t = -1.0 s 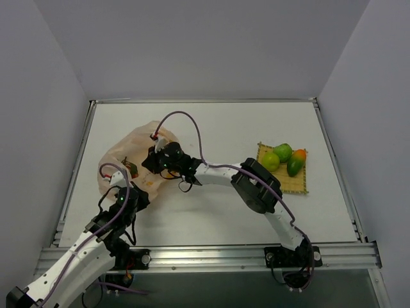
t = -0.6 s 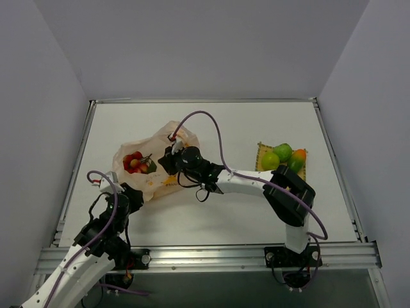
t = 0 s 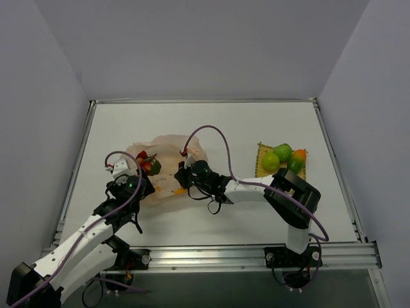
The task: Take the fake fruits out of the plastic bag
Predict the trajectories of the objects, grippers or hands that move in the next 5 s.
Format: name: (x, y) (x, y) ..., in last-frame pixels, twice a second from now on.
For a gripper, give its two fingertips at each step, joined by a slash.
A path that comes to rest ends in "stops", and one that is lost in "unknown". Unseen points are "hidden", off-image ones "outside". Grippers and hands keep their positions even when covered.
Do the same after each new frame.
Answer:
translucent peach plastic bag: (165, 168) (161, 168) (156, 172) (155, 173) (157, 172) (164, 167) (169, 160) (165, 164) (169, 160) (167, 161) (167, 152)
red fruit bunch with green leaves: (146, 164) (146, 165) (145, 171) (144, 172) (148, 169) (158, 165) (153, 158) (151, 174) (150, 164) (148, 146) (250, 138)
robot's left gripper: (130, 189)/(147, 181) (134, 186)/(134, 186) (135, 191)/(135, 191) (134, 195)/(134, 195) (135, 195)/(135, 195) (137, 189)/(137, 189) (138, 181)/(138, 181) (137, 171)/(137, 171) (139, 175)/(139, 175) (137, 168)/(137, 168) (136, 161)/(136, 161)
robot's right gripper: (174, 177)/(174, 177) (151, 164)/(161, 159) (134, 174)/(152, 167) (140, 174)/(145, 171) (150, 169)/(155, 167) (149, 155)/(154, 152) (144, 146)/(149, 144) (146, 167)/(151, 164) (146, 155)/(152, 152) (141, 135)/(147, 132) (251, 111)/(257, 112)

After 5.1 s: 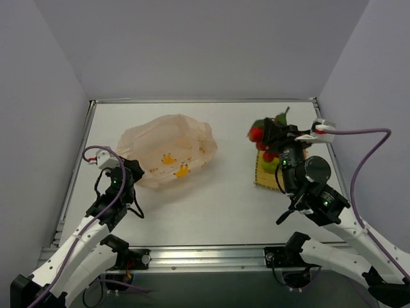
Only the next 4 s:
translucent peach plastic bag: (167, 151) (165, 152) (165, 152) (165, 152) (165, 152) (164, 150) (158, 142) (153, 137) (152, 138)
red fruit bunch with green leaves: (266, 137) (276, 170) (280, 171) (286, 172) stops
robot's left gripper: (136, 160)/(136, 160) (137, 166)/(137, 166) (138, 167)/(138, 167) (137, 167)/(137, 167) (138, 167)/(138, 167) (137, 168)/(137, 168) (122, 165)/(130, 157) (90, 152)/(109, 138) (86, 170)/(112, 163)
robot's right gripper: (264, 119)/(271, 120) (288, 155)/(294, 159) (292, 159)/(298, 163) (290, 158)/(295, 162) (282, 159)/(295, 167) (278, 146)/(297, 158) (262, 139)/(281, 148) (269, 133)/(290, 142) (302, 134)/(322, 145)

